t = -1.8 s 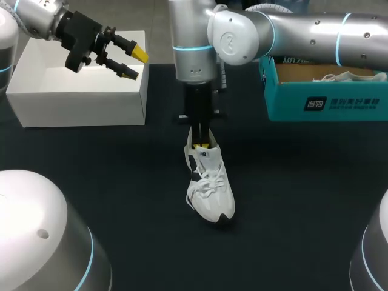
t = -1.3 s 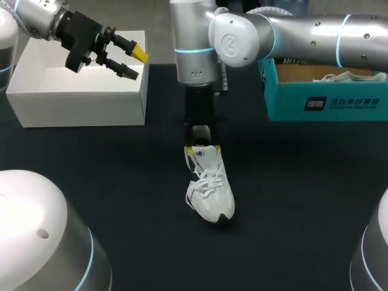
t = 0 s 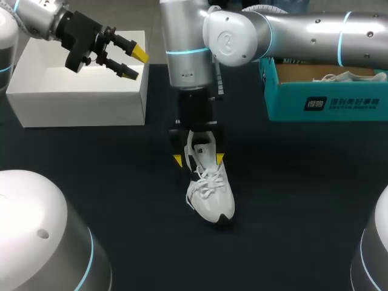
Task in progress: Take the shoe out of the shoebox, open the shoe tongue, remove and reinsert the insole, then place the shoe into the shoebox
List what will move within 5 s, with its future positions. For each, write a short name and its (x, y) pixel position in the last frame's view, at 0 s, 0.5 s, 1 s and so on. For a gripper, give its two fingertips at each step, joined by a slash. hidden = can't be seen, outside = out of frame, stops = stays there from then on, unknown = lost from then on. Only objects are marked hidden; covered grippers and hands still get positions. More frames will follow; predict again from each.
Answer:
robot's right gripper: (184, 166)/(216, 165) (191, 171)/(211, 172) (208, 161)/(208, 161) (209, 157)/(209, 157) (205, 152)/(205, 152) (208, 145)/(208, 145) (207, 142)/(207, 142) (206, 133)/(206, 133) (205, 128)/(205, 128) (207, 119)/(206, 113) (203, 125)/(200, 111)

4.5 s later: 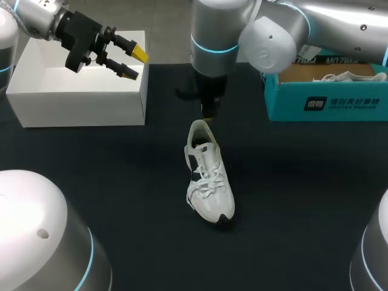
white sneaker: (209, 175) (209, 175) (209, 175) (209, 175) (209, 175) (213, 170) (215, 161) (225, 145) (243, 126) (247, 119) (272, 108)
robot's right gripper: (207, 119)/(206, 113) (203, 125)/(200, 111) (204, 130)/(201, 114) (204, 134)/(200, 115) (200, 137)/(196, 119) (200, 138)/(198, 129) (200, 130)/(200, 127) (209, 111)/(208, 109) (219, 84)/(218, 81) (222, 73)/(221, 70) (228, 68)/(227, 65)

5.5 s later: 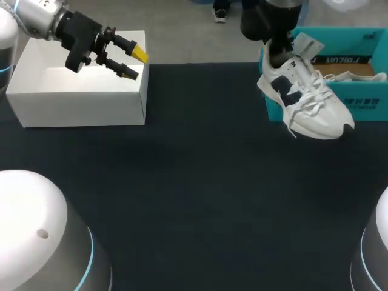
white sneaker: (304, 95) (326, 82) (332, 79) (349, 65) (370, 53) (386, 47) (383, 44) (372, 36) (361, 29) (344, 23) (336, 21)
robot's right gripper: (271, 57)/(269, 54) (297, 44)/(296, 41) (301, 45)/(300, 43) (325, 25)/(325, 23) (353, 14)/(352, 12) (367, 9)/(367, 6) (371, 6)/(370, 3) (376, 3)/(375, 0) outside stops

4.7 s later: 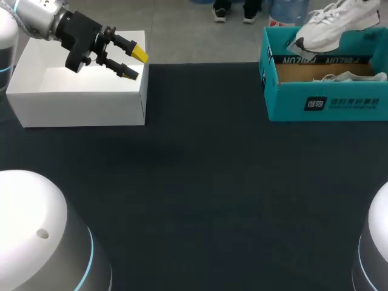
white sneaker: (337, 21) (336, 21) (336, 16) (335, 12) (335, 32) (334, 47) (331, 58) (329, 66) stops
robot's left gripper: (146, 60)/(138, 76) (146, 60)/(138, 76) (146, 60)/(138, 76) (146, 60)/(138, 76) (146, 60)/(138, 76) (146, 60)/(138, 76) (146, 60)/(138, 76) (146, 60)/(138, 76) (146, 60)/(138, 76) (146, 60)/(138, 76) (148, 49)/(132, 69)
robot's right gripper: outside outside (382, 2)/(386, 1) (383, 6)/(386, 6) (383, 29)/(387, 29) (382, 42)/(385, 42) (375, 54)/(378, 53) (373, 63)/(376, 63) (364, 52)/(384, 51) (355, 36)/(385, 36) (350, 40)/(380, 40)

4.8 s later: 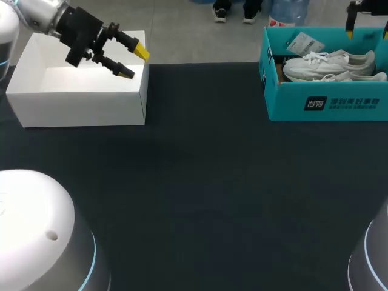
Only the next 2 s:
robot's left gripper: (147, 59)/(135, 76) (149, 49)/(132, 70) (149, 44)/(131, 67) (141, 42)/(121, 68) (138, 44)/(124, 71)
robot's right gripper: (352, 37)/(382, 37) (348, 42)/(378, 41) (347, 48)/(378, 47) (344, 53)/(375, 53) (345, 60)/(376, 58)

